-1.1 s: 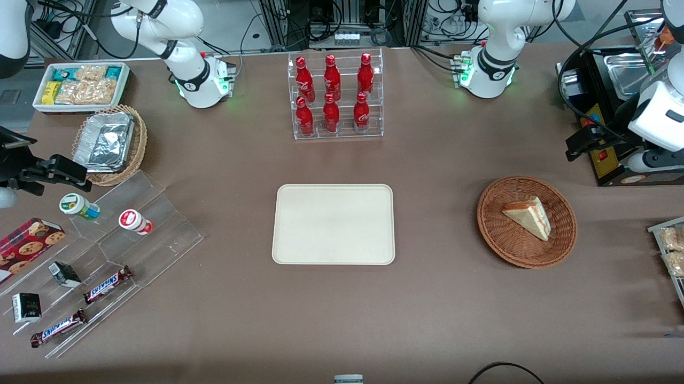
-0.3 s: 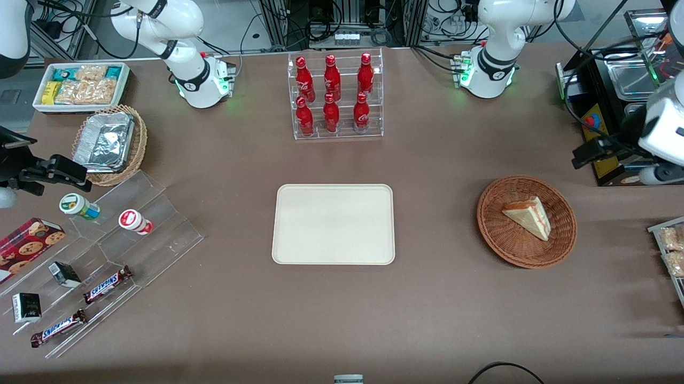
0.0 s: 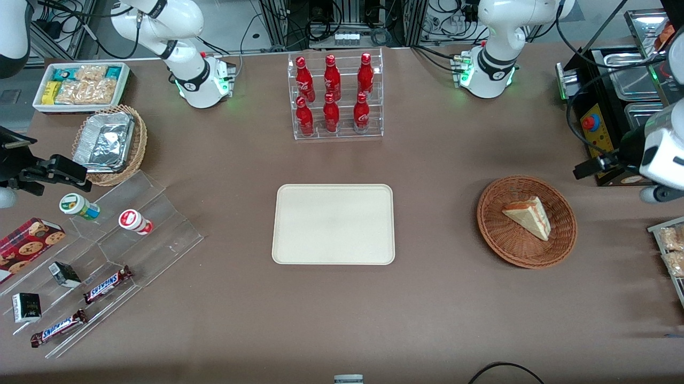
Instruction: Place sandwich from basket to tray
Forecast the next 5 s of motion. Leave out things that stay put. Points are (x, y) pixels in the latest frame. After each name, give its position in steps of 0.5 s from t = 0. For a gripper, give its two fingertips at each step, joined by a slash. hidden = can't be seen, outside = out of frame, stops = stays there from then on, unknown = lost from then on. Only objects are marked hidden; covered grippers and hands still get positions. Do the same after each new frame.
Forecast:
triangular sandwich: (529, 218) (529, 218) (529, 218) (529, 218) (528, 218) (505, 219) (464, 222) (422, 224) (370, 222) stops
gripper: (577, 174)/(615, 162) (561, 206)/(587, 187) (541, 220)/(556, 197) (536, 226)/(547, 202) (522, 229)/(533, 208) (524, 216)/(529, 208) (489, 212)/(495, 209) (412, 216)/(417, 215) (369, 218)/(374, 218) (366, 215)/(371, 215) (362, 217)/(373, 218)

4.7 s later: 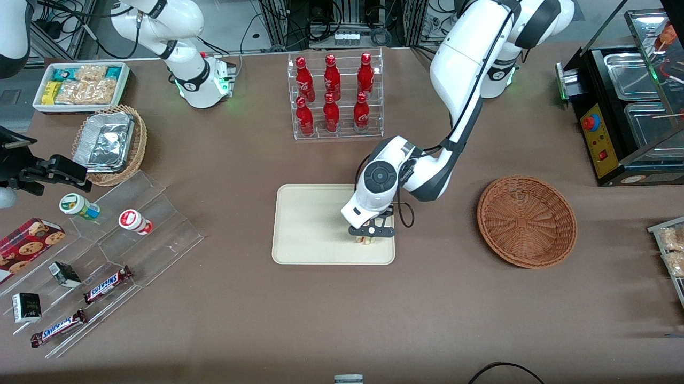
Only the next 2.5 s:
gripper: (364, 217)/(371, 217) (358, 218)/(377, 218) (360, 215)/(390, 213) (442, 214)/(476, 205) (519, 200)/(557, 195) (559, 163)/(602, 161)

